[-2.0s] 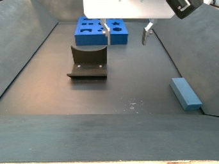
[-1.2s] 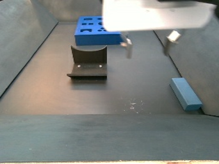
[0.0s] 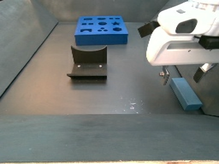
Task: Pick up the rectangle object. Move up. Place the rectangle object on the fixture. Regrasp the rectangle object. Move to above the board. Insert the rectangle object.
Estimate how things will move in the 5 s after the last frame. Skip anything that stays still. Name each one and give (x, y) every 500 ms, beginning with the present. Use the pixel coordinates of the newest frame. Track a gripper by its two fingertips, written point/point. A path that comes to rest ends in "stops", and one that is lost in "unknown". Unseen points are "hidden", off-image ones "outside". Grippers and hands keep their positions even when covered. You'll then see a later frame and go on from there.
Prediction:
light blue rectangular block: (186, 94) (186, 94) (186, 94) (186, 94) (186, 94) (186, 94) (186, 94) (182, 93) (180, 92) (178, 92) (177, 91)
white robot gripper: (165, 84)/(196, 81) (165, 88)/(196, 85) (163, 88)/(193, 84) (161, 87)/(190, 84) (160, 88)/(189, 85) (159, 90)/(190, 88) (164, 90)/(195, 88) (160, 98)/(191, 94) (163, 97)/(189, 92) (166, 95)/(187, 90) (169, 93)/(185, 89)

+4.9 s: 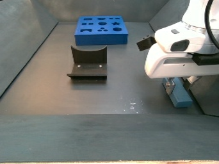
light blue rectangular block: (177, 91) (176, 89) (178, 84) (179, 79) (180, 77) (181, 76) (182, 76) (181, 75) (173, 68) (151, 48) (128, 23)
white robot gripper: (169, 94)/(185, 89) (168, 92)/(185, 87) (169, 87)/(186, 82) (171, 83)/(188, 78) (172, 80)/(189, 76) (172, 79)/(190, 75) (172, 78)/(190, 73) (172, 78)/(190, 73) (163, 70)/(181, 67) (141, 49)/(160, 48) (118, 23)/(139, 24)

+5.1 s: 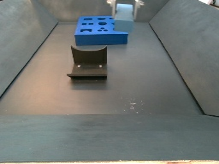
light blue rectangular block: (124, 18) (111, 18) (102, 21) (95, 21) (89, 24) (89, 43) (88, 58) stops
white robot gripper: (113, 18)/(134, 19) (101, 19)/(122, 20) (92, 23)/(112, 24) (85, 24)/(105, 23) (80, 27)/(99, 26) (80, 46)/(97, 45) (80, 58)/(97, 57) (78, 59)/(98, 59) (73, 50)/(101, 49) (68, 32)/(103, 29) (68, 12)/(102, 8)

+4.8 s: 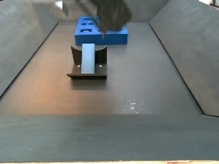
white robot gripper: (66, 15)/(103, 11) (71, 7)/(102, 4) (71, 8)/(102, 4) (71, 9)/(103, 4) (70, 10)/(103, 4) (69, 9)/(103, 3) (68, 8)/(103, 3) (69, 7)/(103, 4) (69, 7)/(103, 4) (69, 7)/(103, 4) (70, 16)/(105, 14)

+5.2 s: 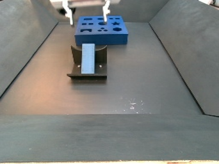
light blue rectangular block: (88, 59) (88, 59) (88, 59) (86, 53) (85, 47) (81, 37) (74, 14) (66, 1) (85, 0) (106, 0) (118, 0)
white robot gripper: (72, 25)/(105, 23) (74, 44)/(105, 42) (74, 54)/(103, 52) (74, 49)/(99, 47) (74, 44)/(94, 42) (71, 35)/(90, 33) (62, 11)/(83, 9) outside outside outside outside

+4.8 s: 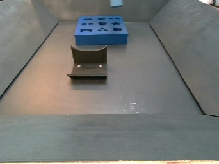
light blue rectangular block: (116, 0) (121, 0) (121, 0) (121, 0) (119, 0) (116, 0) (112, 0) (108, 0) (104, 0) (102, 0) (100, 0)

